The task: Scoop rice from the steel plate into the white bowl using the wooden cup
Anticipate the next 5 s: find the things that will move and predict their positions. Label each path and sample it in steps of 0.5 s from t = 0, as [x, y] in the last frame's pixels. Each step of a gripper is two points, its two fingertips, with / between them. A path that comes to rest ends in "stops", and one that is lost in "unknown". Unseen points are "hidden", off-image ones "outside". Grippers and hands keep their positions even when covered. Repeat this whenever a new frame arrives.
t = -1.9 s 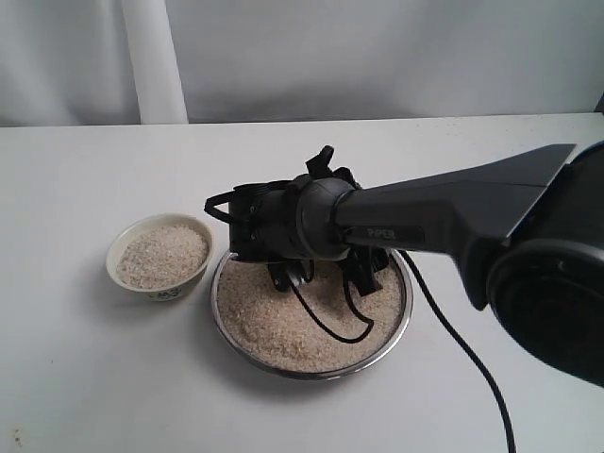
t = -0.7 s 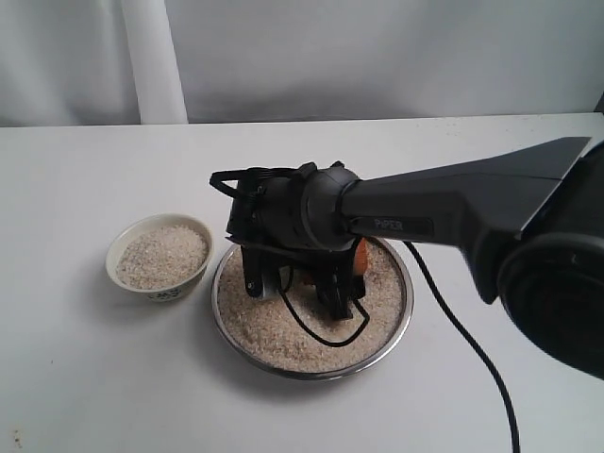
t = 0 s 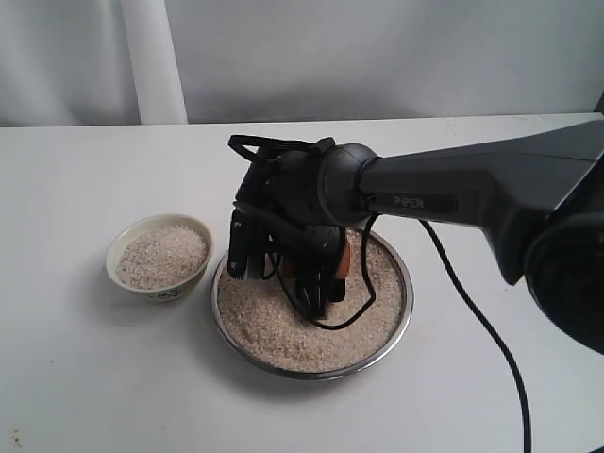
wooden cup: [313, 259] [304, 259] [296, 255] [267, 229] [224, 190] [181, 151] hidden [176, 192] [183, 195] [191, 199] [200, 204]
robot's right gripper: [332, 301]/[330, 244] [318, 302]/[320, 246] [302, 300]/[313, 244] [296, 290]/[322, 241] [284, 207]/[322, 158] [193, 189]/[218, 132] [206, 208]/[204, 149] [202, 205]/[180, 149] [216, 203]/[191, 148] [237, 208]/[210, 154] [233, 224]/[206, 170]

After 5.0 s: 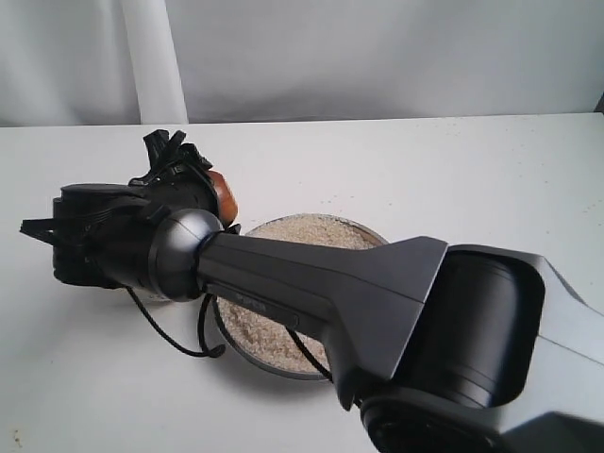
wooden cup: [200, 204] [193, 207] [200, 199] [207, 180] [232, 177] [271, 186] [310, 194] [386, 262] [377, 285] [361, 294] [350, 295]
robot's right gripper: [233, 224]/[206, 170] [214, 237]/[183, 182] [239, 214]/[199, 163] [243, 198]/[201, 149] [242, 183]/[201, 131] [240, 176]/[240, 104] [319, 239]/[331, 177] [410, 297]/[403, 232] [409, 311]/[391, 249] [391, 316]/[370, 254] [380, 322]/[359, 263]

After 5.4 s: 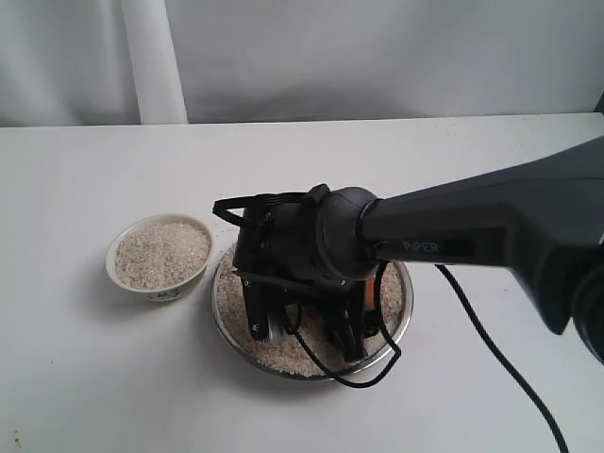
wooden cup: [342, 295] [333, 292] [318, 284] [312, 273] [307, 262] [296, 208] [226, 151] [194, 168] hidden hidden hidden
robot's right gripper: [365, 329]/[347, 269] [357, 330]/[347, 268] [332, 331]/[332, 270] [317, 327]/[326, 269] [305, 303]/[331, 253] [288, 235]/[325, 186] [207, 172]/[245, 119] [209, 200]/[226, 143] [214, 216]/[210, 157] [223, 214]/[208, 158] [204, 219]/[184, 162]

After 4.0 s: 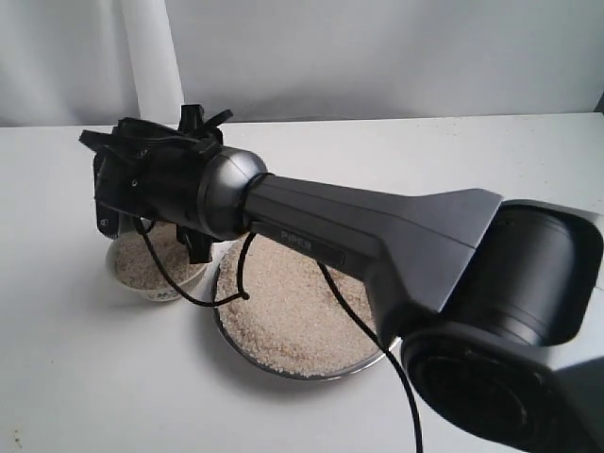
wooden cup: hidden hidden hidden [172, 210] [181, 203] [179, 195] [177, 187] [175, 179] [174, 166] [173, 158] [168, 154]
robot's right gripper: [214, 216]/[210, 157] [223, 214]/[208, 158] [204, 219]/[184, 162] [197, 231]/[174, 174] [208, 222]/[184, 165] [228, 211]/[204, 153] [235, 198]/[203, 145] [198, 194]/[163, 142] [204, 180]/[163, 131] [203, 166]/[155, 121] [198, 162]/[147, 118]

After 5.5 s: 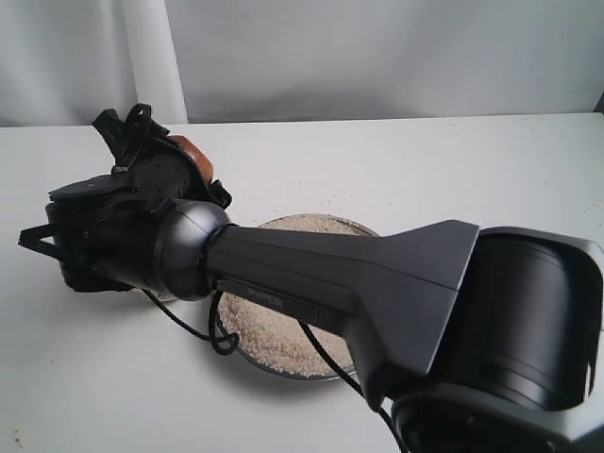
wooden cup: [179, 171] [277, 171] [374, 171] [471, 172] [479, 254] [468, 261] [463, 265] [472, 266] [471, 272] stops
robot's right gripper: [213, 179]/[165, 134] [210, 103]/[227, 24] [314, 181]/[357, 128] [426, 202]/[484, 178] [441, 276]/[494, 250] [443, 282]/[495, 260] [424, 285]/[471, 255] [434, 278]/[484, 254] [434, 276]/[489, 253] [432, 256]/[489, 233] [451, 183]/[506, 162]

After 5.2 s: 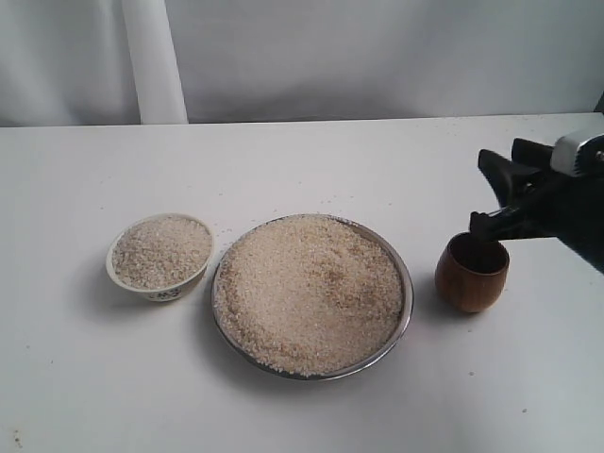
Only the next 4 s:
robot's right gripper: [484, 155]/[516, 144] [600, 75]/[600, 75] outside outside outside outside outside outside outside

